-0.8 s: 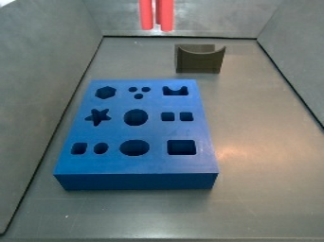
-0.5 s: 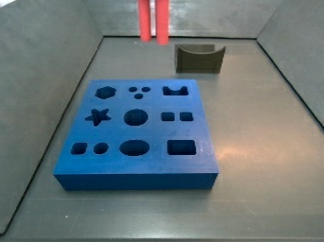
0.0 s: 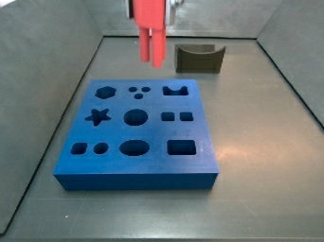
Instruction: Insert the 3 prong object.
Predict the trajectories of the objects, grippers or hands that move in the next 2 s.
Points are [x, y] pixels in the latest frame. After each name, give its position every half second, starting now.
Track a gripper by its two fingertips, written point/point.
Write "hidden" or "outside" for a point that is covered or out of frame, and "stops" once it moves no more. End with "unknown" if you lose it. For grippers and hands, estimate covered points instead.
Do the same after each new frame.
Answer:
red three-prong peg: [151, 27] [152, 44] [149, 57] [135, 62] [133, 66]
robot gripper: [130, 18]/[170, 24] [136, 39]/[165, 47] [136, 55]/[157, 64] [123, 60]/[144, 69] [121, 64]/[143, 74]

